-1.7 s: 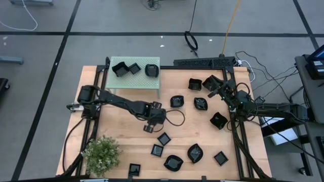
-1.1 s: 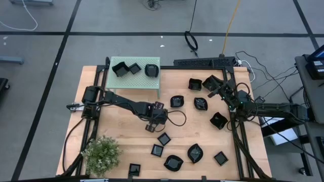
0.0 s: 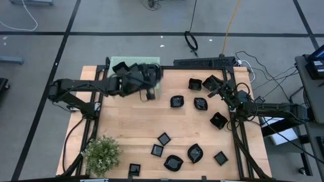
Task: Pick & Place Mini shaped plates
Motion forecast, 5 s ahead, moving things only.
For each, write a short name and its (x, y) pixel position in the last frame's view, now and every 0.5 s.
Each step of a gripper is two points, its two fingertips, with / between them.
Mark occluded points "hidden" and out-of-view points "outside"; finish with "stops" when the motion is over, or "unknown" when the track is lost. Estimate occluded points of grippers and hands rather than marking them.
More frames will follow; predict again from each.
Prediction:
robot's left gripper: (160, 76)/(160, 77) (143, 63)/(143, 63) (138, 63)/(138, 63) (139, 67)/(139, 67) (138, 69)/(138, 69) (138, 68)/(138, 68) (135, 69)/(135, 69) (135, 69)/(135, 70) (137, 67)/(138, 71) (141, 66)/(143, 71) (156, 87)/(158, 93)

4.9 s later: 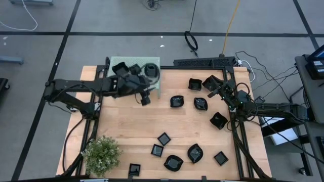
small square black plate: (164, 139) (164, 139) (164, 139) (164, 139) (163, 139) (165, 126) (160, 94) (144, 71) (135, 67) stops
robot's left gripper: (153, 82)/(155, 87) (163, 118)/(165, 123) (161, 128)/(164, 133) (160, 131)/(162, 137) (161, 134)/(161, 135) (166, 127)/(166, 127) (159, 88)/(159, 89) (142, 66)/(142, 66) (133, 62)/(133, 63) (132, 65)/(132, 65) (133, 65)/(133, 65)

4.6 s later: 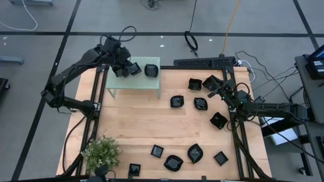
robot's left gripper: (132, 65)/(133, 65) (133, 65)/(133, 65) (133, 62)/(134, 63) (132, 62)/(133, 63) (134, 60)/(136, 63) (144, 71)/(146, 75) (154, 95)/(155, 99) (156, 134)/(154, 139) (156, 150)/(153, 154) (156, 155)/(153, 160) (155, 153)/(153, 156)

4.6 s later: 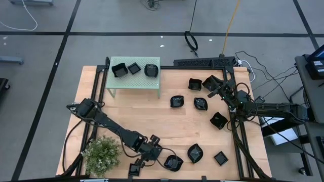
small square black plate: (156, 151) (157, 149) (156, 135) (151, 103) (147, 71) hidden hidden hidden hidden hidden hidden
robot's left gripper: (155, 154)/(153, 158) (155, 153)/(154, 155) (159, 146)/(159, 146) (164, 106)/(164, 106) (153, 73)/(153, 73) (137, 64)/(137, 64) (137, 66)/(138, 66) (136, 66)/(136, 66) (135, 67)/(135, 67) (136, 68)/(136, 68) (136, 69)/(137, 70)

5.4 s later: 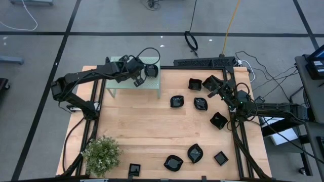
robot's left gripper: (136, 68)/(137, 71) (144, 63)/(146, 68) (160, 71)/(162, 76) (166, 82)/(168, 86) (155, 109)/(157, 112) (140, 139)/(140, 144) (135, 158)/(134, 164) (137, 163)/(136, 168) (138, 158)/(137, 163) (143, 151)/(143, 151) (154, 102)/(154, 102)

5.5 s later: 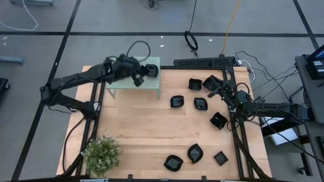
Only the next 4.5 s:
small square black plate: (144, 70) (134, 65) (132, 64) (135, 66) (135, 66) (135, 67) (135, 68) (135, 69) stops
robot's left gripper: (141, 67)/(141, 68) (133, 62)/(133, 62) (130, 61)/(130, 62) (133, 63)/(134, 63) (133, 62)/(134, 63) (133, 64)/(133, 64) (132, 64)/(132, 65) (131, 65)/(132, 67) (133, 68)/(133, 68) (134, 59)/(135, 62)

